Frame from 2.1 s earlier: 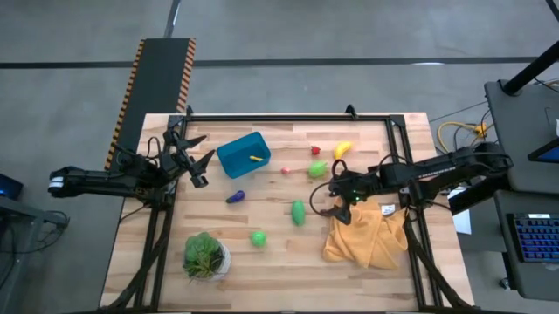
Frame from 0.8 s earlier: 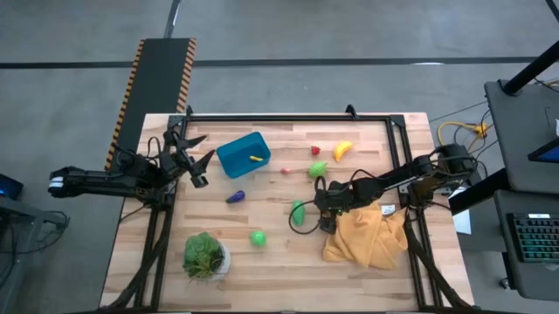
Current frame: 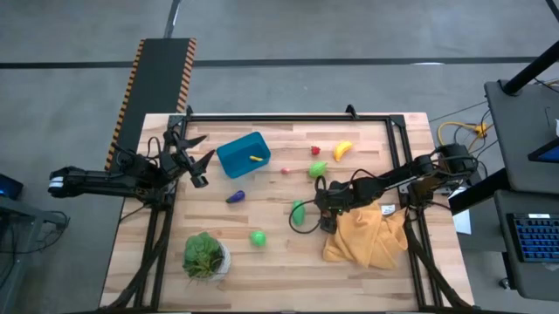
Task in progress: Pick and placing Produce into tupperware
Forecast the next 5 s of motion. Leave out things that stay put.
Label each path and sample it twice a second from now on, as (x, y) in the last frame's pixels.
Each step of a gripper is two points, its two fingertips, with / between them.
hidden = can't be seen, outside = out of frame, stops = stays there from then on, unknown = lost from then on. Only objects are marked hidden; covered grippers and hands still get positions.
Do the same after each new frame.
small dark purple toy fruit: hidden hidden hidden hidden hidden (314, 211) (306, 205) (304, 198) (300, 188) (295, 169) (292, 156)
robot's left gripper: (208, 137)/(215, 149) (208, 137)/(215, 149) (208, 137)/(215, 149) (208, 137)/(215, 149) (208, 137)/(215, 149) (208, 137)/(215, 149) (218, 143)/(224, 156) (224, 145)/(229, 158) stops
robot's right gripper: (319, 221)/(324, 205) (320, 221)/(324, 205) (320, 221)/(324, 206) (322, 216)/(324, 211) (322, 215)/(322, 214) (309, 213)/(309, 212) (304, 205)/(304, 204) (304, 200)/(304, 199) (297, 189)/(298, 188) (291, 168)/(292, 168) (289, 156)/(290, 156)

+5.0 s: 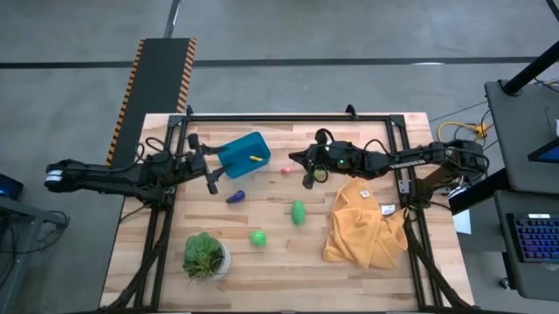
small dark purple toy fruit: (292, 156) (280, 154) (264, 144) (256, 140) hidden hidden hidden hidden hidden hidden (256, 144)
robot's right gripper: (289, 156)/(290, 156) (280, 154)/(281, 153) (261, 141)/(261, 141) (251, 141)/(251, 140) (249, 139)/(249, 138) (253, 137)/(254, 137) (254, 137)/(255, 136) (254, 137)/(255, 136) (254, 138)/(255, 136) (253, 140)/(256, 134) (253, 136)/(253, 130)

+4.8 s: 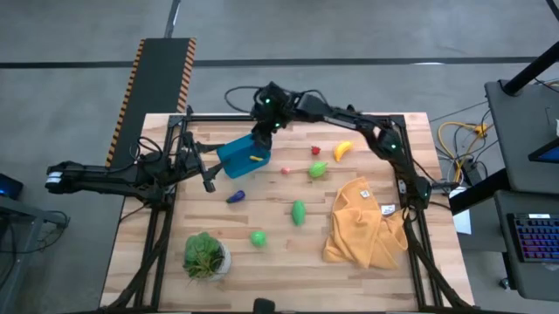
robot's right gripper: (250, 139)/(252, 133) (273, 141)/(272, 135) (309, 155)/(308, 148) (324, 155)/(325, 150) (321, 153)/(323, 148) (318, 161)/(323, 148) (307, 172)/(310, 157) (287, 173)/(290, 160) (285, 176)/(287, 164) stops

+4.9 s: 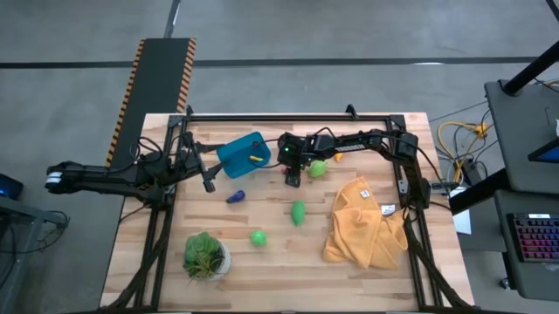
small pink toy radish: (286, 171) (279, 165) (272, 159) (265, 154) (262, 151) (260, 149) stops
robot's right gripper: (285, 174)/(286, 168) (285, 172)/(286, 171) (271, 163)/(271, 161) (264, 155)/(264, 153) (260, 151)/(260, 149) (259, 152)/(260, 150) (259, 153)/(260, 148) (260, 154)/(261, 148) (273, 160)/(272, 151) (321, 150)/(321, 137) (325, 146)/(329, 134)

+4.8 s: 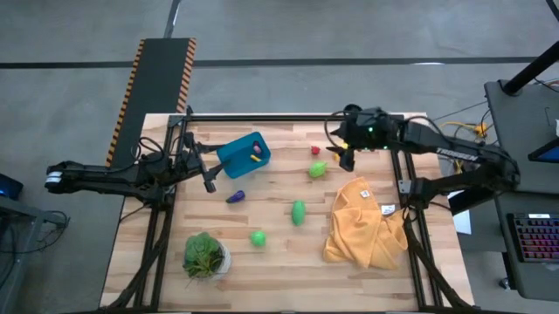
robot's right gripper: (327, 147)/(330, 134) (327, 140)/(333, 130) (332, 133)/(342, 130) (333, 142)/(341, 136) (346, 152)/(346, 141) (345, 148)/(345, 137) (343, 153)/(341, 138) (340, 154)/(338, 140) (342, 155)/(340, 141) (343, 154)/(342, 144) (342, 152)/(342, 146)

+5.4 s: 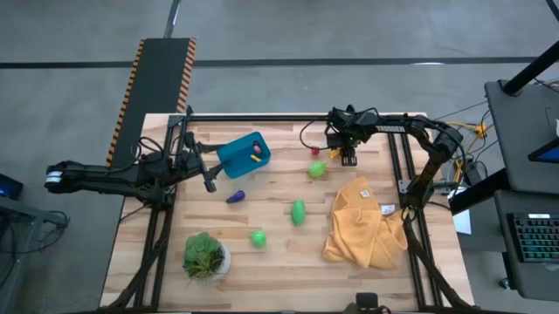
yellow toy banana: (338, 149) (333, 141) (327, 139) (321, 142) (315, 143) (305, 140) (282, 138) (257, 142) stops
robot's right gripper: (342, 151)/(342, 146) (339, 145)/(339, 139) (323, 141)/(323, 135) (315, 148)/(313, 143) (314, 148)/(312, 142) (303, 145)/(301, 139) (278, 142)/(277, 137) (256, 145)/(254, 141) stops

